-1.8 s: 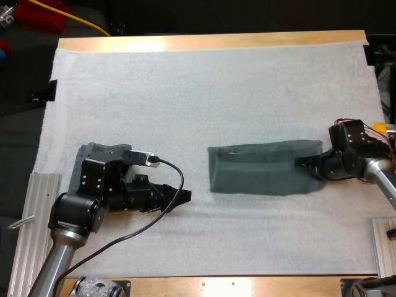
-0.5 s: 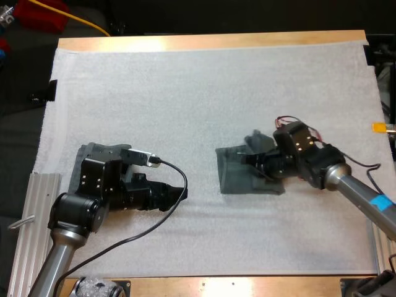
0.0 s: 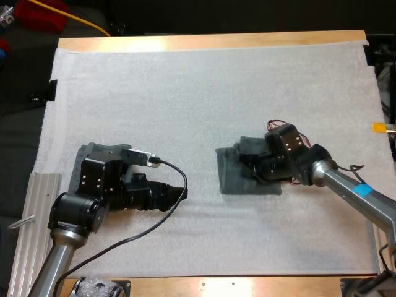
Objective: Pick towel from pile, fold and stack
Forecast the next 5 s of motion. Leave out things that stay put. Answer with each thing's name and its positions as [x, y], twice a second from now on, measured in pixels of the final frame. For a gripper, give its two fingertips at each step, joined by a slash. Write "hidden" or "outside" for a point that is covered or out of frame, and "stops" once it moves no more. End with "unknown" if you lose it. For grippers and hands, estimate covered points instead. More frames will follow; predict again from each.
robot's left gripper: [169, 188]/[188, 188] [169, 188]/[188, 188] [169, 188]/[188, 188] [169, 188]/[188, 188] [169, 188]/[188, 188] [169, 185]/[189, 186] [181, 177]/[200, 173] [212, 178]/[231, 171] [219, 178]/[237, 167] [228, 178]/[246, 167] [236, 180]/[252, 170]
robot's right gripper: [245, 169]/[246, 169] [227, 168]/[244, 169] [210, 180]/[227, 178] [218, 173]/[237, 169] [238, 178]/[258, 168] [244, 179]/[272, 162] [247, 180]/[276, 162] [247, 180]/[276, 162] [249, 183]/[277, 165] [249, 184]/[278, 166] [251, 182]/[281, 164]

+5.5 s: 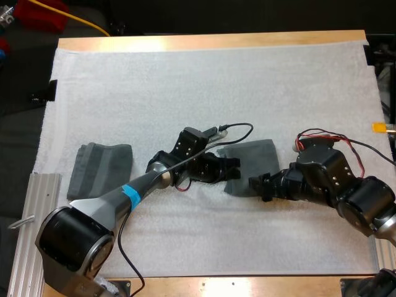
dark gray towel: [251, 168] [238, 167] [200, 163] [162, 160] [131, 160] [111, 162] [106, 166] [103, 170] stops
robot's left gripper: [243, 176]/[246, 174] [241, 172]/[241, 171] [197, 161]/[198, 161] [164, 153]/[165, 153] [130, 157]/[131, 157] [104, 156]/[105, 156] [90, 160]/[91, 160] [65, 162]/[92, 163] [87, 156]/[116, 153] [96, 145]/[124, 142] [103, 156]/[129, 153]
robot's right gripper: [251, 182]/[281, 164] [251, 182]/[281, 164] [251, 182]/[281, 164] [251, 182]/[281, 164] [251, 182]/[281, 164] [251, 182]/[281, 164] [251, 183]/[280, 165] [248, 186]/[277, 168] [235, 189]/[258, 170] [230, 183]/[253, 164] [231, 182]/[253, 163]

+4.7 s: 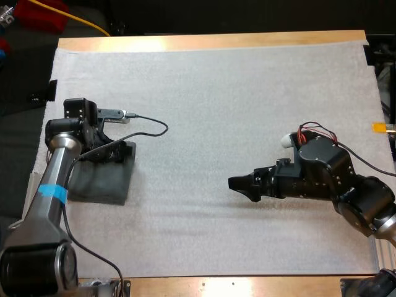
robot's left gripper: [100, 151]/[127, 147] [105, 155]/[131, 152] [94, 156]/[122, 152] [100, 183]/[128, 178] [97, 170]/[125, 166] [96, 149]/[124, 145] [92, 152]/[122, 148] [91, 156]/[122, 153] [90, 161]/[123, 163] [71, 197]/[108, 203] [68, 253]/[106, 261]
robot's right gripper: [230, 183]/[253, 164] [230, 181]/[252, 161] [230, 180]/[252, 161] [230, 180]/[252, 161] [230, 180]/[252, 161] [241, 170]/[266, 153] [297, 170]/[328, 153] [324, 167]/[360, 154] [347, 164]/[390, 152] [363, 196]/outside [370, 229]/outside

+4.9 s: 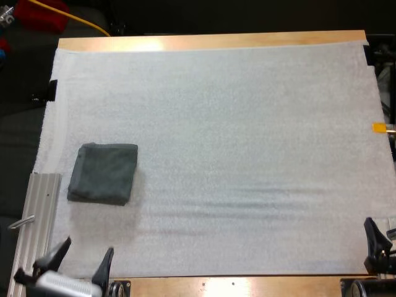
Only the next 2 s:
robot's left gripper: [70, 245]/[108, 253] [75, 264]/[111, 271] [87, 239]/[120, 246] [94, 215]/[126, 221] [94, 213]/[126, 219]
robot's right gripper: [368, 224]/outside [366, 235]/outside [358, 218]/outside [346, 212]/[389, 203] [343, 214]/[385, 206]

